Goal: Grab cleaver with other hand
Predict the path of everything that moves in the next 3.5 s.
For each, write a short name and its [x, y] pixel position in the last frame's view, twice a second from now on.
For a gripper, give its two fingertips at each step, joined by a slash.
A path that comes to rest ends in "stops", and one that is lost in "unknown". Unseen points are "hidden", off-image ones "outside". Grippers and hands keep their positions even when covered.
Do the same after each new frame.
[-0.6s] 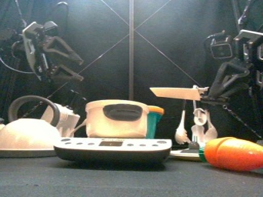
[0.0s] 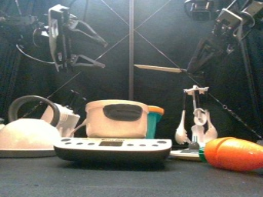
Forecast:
white toy cleaver with black handle: [165, 70] [161, 70] [157, 70] [153, 73] [151, 78] [149, 79] [149, 75] [149, 74]
left gripper: [106, 45]/[104, 66] [118, 53]/[115, 67] [130, 60]/[126, 67] [136, 65]/[132, 67] [136, 67]/[131, 69] [134, 67]/[130, 69] [134, 64]/[130, 66] [134, 63]/[130, 65]
right gripper: [188, 71]/[189, 74] [183, 71]/[185, 74] [179, 71]/[180, 74] [175, 71]/[176, 74] [175, 60]/[176, 66] [181, 45]/[181, 56] [184, 42]/[185, 55] [182, 35]/[184, 49]

